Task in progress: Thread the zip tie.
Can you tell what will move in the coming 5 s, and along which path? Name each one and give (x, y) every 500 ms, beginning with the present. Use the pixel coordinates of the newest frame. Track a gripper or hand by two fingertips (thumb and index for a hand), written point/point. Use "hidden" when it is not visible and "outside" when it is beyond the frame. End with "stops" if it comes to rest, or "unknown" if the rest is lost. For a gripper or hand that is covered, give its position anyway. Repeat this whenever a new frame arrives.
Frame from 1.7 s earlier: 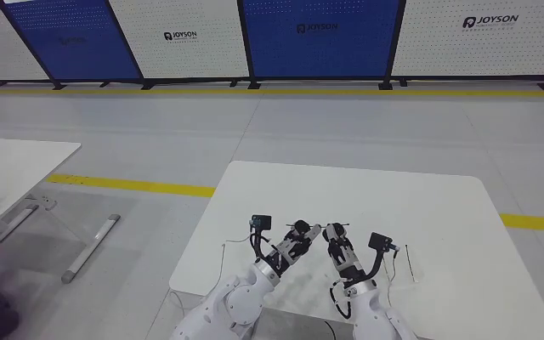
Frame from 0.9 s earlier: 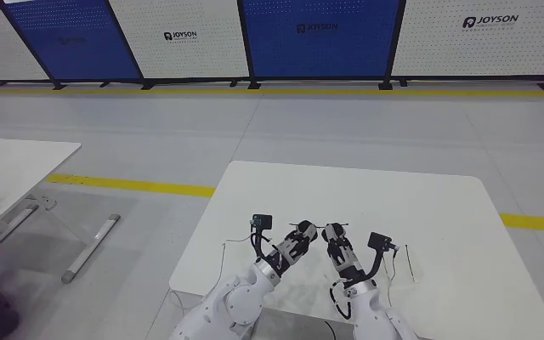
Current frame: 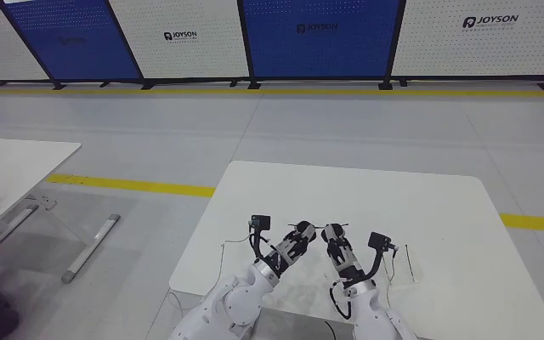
black zip tie: (318, 227) (317, 224) (312, 217) (312, 217) (313, 218) (314, 218) (317, 220) (319, 222) stops
robot's left gripper: (315, 224)/(315, 224) (312, 220)/(312, 220) (308, 214)/(308, 214) (307, 213)/(308, 213) (309, 215)/(309, 215) (309, 215)/(309, 214) (314, 218)/(314, 218) stops
robot's right gripper: (325, 224)/(326, 224) (324, 224)/(333, 227) (330, 226)/(343, 230) (332, 225)/(356, 233) (330, 227)/(366, 232) (327, 228)/(367, 225) (317, 229)/(351, 226) (316, 228)/(338, 224) (315, 228)/(333, 225) stops

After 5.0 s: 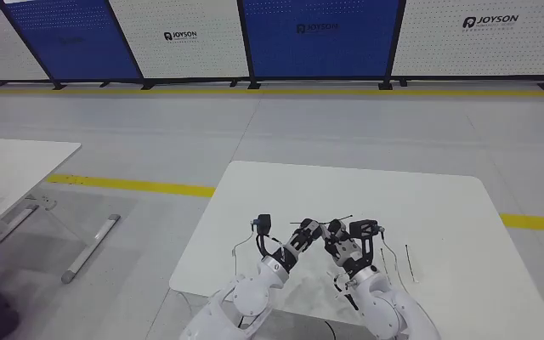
robot's right gripper: (316, 225)/(330, 223) (318, 224)/(325, 223) (320, 224)/(321, 224) (321, 225)/(321, 225) (319, 226)/(321, 225) (316, 226)/(322, 224) (312, 226)/(324, 223) (311, 227)/(325, 224) (312, 227)/(325, 224) (312, 228)/(326, 224) (319, 227)/(319, 227)

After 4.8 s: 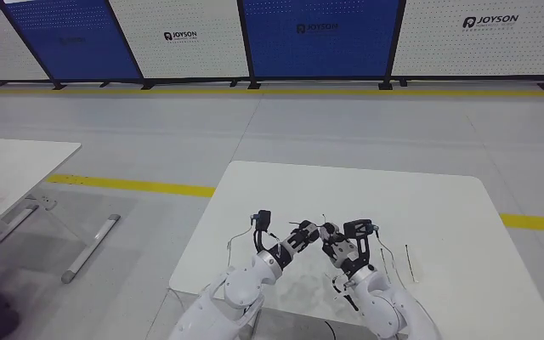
black zip tie: (318, 224) (320, 223) (320, 224) (320, 225) (320, 226) (320, 226) (318, 225) (317, 224) (314, 223) (312, 222) (292, 211)
robot's left gripper: (316, 223)/(317, 223) (316, 222)/(316, 222) (315, 221)/(315, 221) (316, 222)/(316, 222) (318, 224)/(318, 224) (318, 224)/(318, 224) (318, 222)/(318, 222) (319, 220)/(319, 220) (321, 218)/(321, 218) (320, 217)/(320, 217) (300, 205)/(300, 205)
robot's right gripper: (318, 226)/(320, 226) (319, 228)/(319, 228) (318, 229)/(319, 229) (315, 229)/(323, 227) (314, 228)/(324, 226) (319, 227)/(319, 226) (318, 227)/(318, 227) (317, 228)/(317, 228) (316, 230)/(317, 230) (317, 231)/(318, 231) (331, 220)/(351, 218)

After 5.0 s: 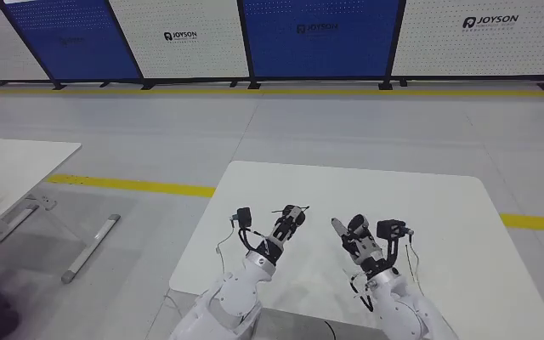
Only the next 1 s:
black zip tie: (292, 211) (278, 212) (275, 212)
robot's left gripper: (300, 205)/(300, 205) (280, 205)/(280, 205) (281, 206)/(281, 205)
robot's right gripper: (331, 220)/(351, 218) (406, 223)/(416, 229) (450, 220)/(445, 232)

